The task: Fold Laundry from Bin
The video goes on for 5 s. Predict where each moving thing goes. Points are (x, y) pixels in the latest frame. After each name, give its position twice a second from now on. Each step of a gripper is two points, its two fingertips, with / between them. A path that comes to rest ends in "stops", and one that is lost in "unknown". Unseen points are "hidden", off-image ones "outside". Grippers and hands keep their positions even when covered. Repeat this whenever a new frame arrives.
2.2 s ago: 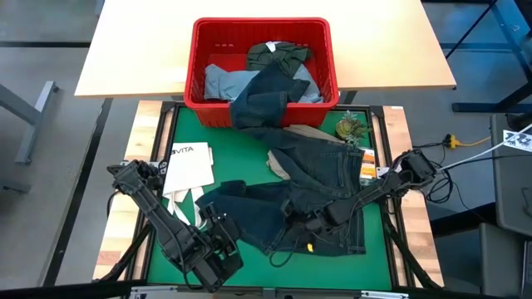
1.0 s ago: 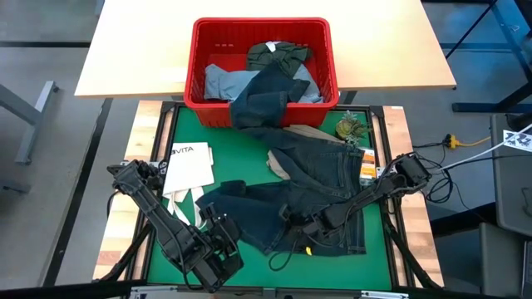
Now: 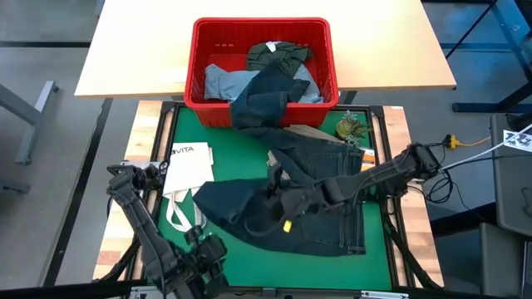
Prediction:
left gripper: (193, 230)/(215, 241) (186, 222)/(208, 233) (179, 214)/(200, 226) (183, 203)/(202, 216) (190, 197)/(207, 212) (191, 197)/(207, 213) (185, 202)/(203, 217) (178, 208)/(198, 222) (194, 200)/(211, 215) (206, 191)/(220, 207) (210, 191)/(219, 202)
right gripper: (260, 194)/(263, 198) (256, 181)/(258, 185) (252, 169)/(254, 173) stops

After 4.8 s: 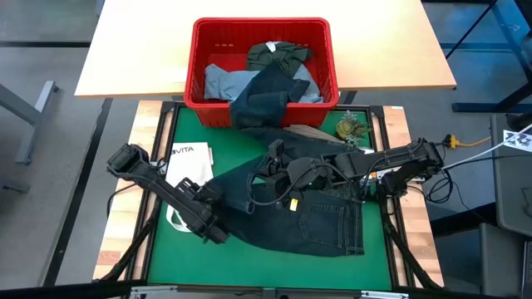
dark blue jeans: (290, 178) (290, 178) (288, 179) (283, 184) (282, 187) (282, 190) (281, 192) (279, 196) stops
beige garment: (303, 154) (303, 154) (303, 154) (301, 155) (299, 157) (299, 157) (299, 159) (297, 162) stops
left gripper: (210, 189)/(222, 204) (209, 194)/(214, 199) (204, 208)/(208, 212) (184, 225)/(189, 228) (182, 232)/(187, 236) (182, 235)/(187, 239) (180, 240)/(185, 244) (178, 246)/(183, 249) (176, 248)/(182, 251) (172, 248)/(183, 253) (165, 241)/(186, 249)
right gripper: (255, 171)/(257, 175) (255, 170)/(257, 174) (247, 164)/(249, 168) (234, 176)/(235, 180) (238, 189)/(240, 193) (262, 203)/(265, 208) (266, 211)/(268, 215) (267, 215)/(269, 219) stops

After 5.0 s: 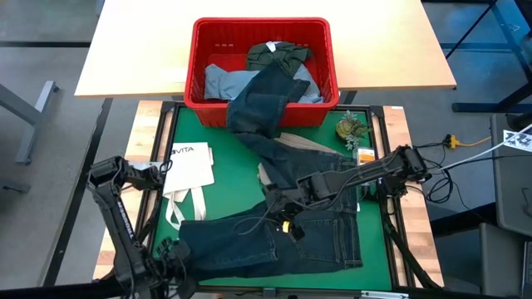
white tote bag: (188, 174) (188, 172) (188, 172) (188, 172) (189, 170) (189, 165) stops
left gripper: (165, 241)/(186, 249) (172, 250)/(192, 257) (184, 232)/(205, 241) (196, 208)/(217, 218) (193, 206)/(212, 216) (188, 203)/(207, 212) (181, 205)/(202, 215) (176, 229)/(197, 237) (168, 238)/(188, 246) (172, 236)/(192, 245) (183, 221)/(203, 235)
right gripper: (264, 213)/(271, 223) (264, 211)/(272, 224) (266, 210)/(274, 223) (269, 211)/(277, 227) (281, 218)/(288, 236) (284, 216)/(291, 234) (288, 223)/(298, 239) (305, 232)/(318, 246) (316, 234)/(331, 245) (314, 240)/(329, 251) (309, 241)/(324, 254)

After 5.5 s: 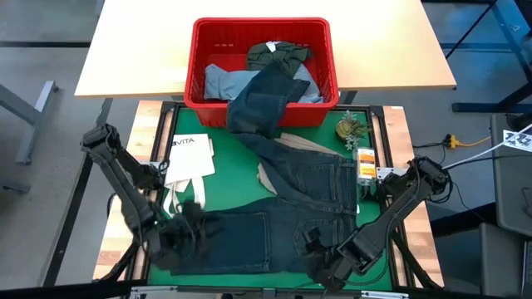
left gripper: (194, 206)/(214, 224) (222, 152)/(228, 169) (227, 120)/(229, 137) (234, 120)/(237, 131) (242, 119)/(244, 125) (242, 126)/(243, 132) (242, 134)/(243, 139) (245, 140)/(245, 144) (250, 143)/(251, 147) stops
right gripper: (303, 243)/(318, 257) (302, 241)/(317, 256) (302, 241)/(317, 256) (302, 241)/(317, 256) (302, 241)/(317, 256) (290, 207)/(300, 224) (279, 174)/(283, 191) (265, 149)/(267, 168) (253, 142)/(255, 160) (250, 141)/(253, 157) (250, 140)/(253, 154)

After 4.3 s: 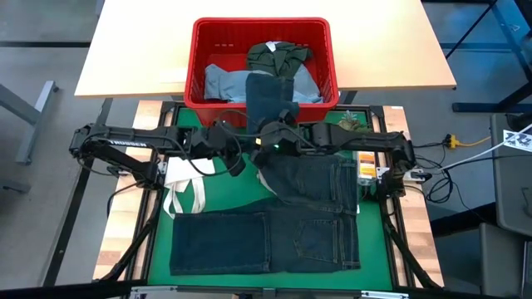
left gripper: (252, 145)/(253, 149) (252, 146)/(253, 150) (252, 147)/(253, 151) (251, 145)/(252, 152) (247, 141)/(249, 151) (239, 135)/(243, 146) (244, 143)/(247, 152) (250, 152)/(251, 157) (253, 154)/(254, 161) (255, 160)/(257, 173) (256, 160)/(259, 174)
right gripper: (250, 141)/(253, 159) (250, 140)/(253, 156) (249, 140)/(252, 153) (249, 142)/(252, 150) (254, 142)/(256, 147) (264, 140)/(267, 144) (270, 145)/(273, 148) (275, 149)/(278, 153) stops

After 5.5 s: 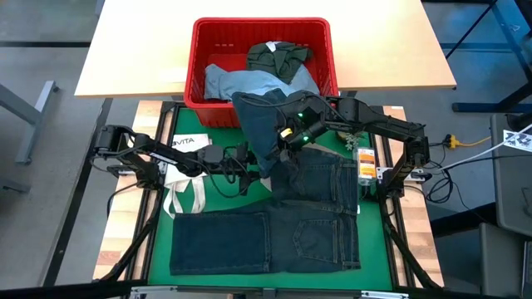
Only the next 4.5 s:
dark blue jeans: (277, 203) (276, 204) (275, 211) (273, 217) stops
left gripper: (257, 159)/(260, 175) (260, 170)/(261, 175) (252, 187)/(253, 191) (244, 197)/(245, 201) (239, 196)/(240, 200) (234, 196)/(236, 200) stops
right gripper: (275, 149)/(278, 153) (277, 154)/(280, 158) (277, 175)/(281, 179) (269, 184)/(275, 189) (258, 180)/(268, 186) (247, 175)/(260, 184) (264, 166)/(277, 174) (286, 157)/(301, 163) (309, 156)/(324, 160) (318, 163)/(332, 164)

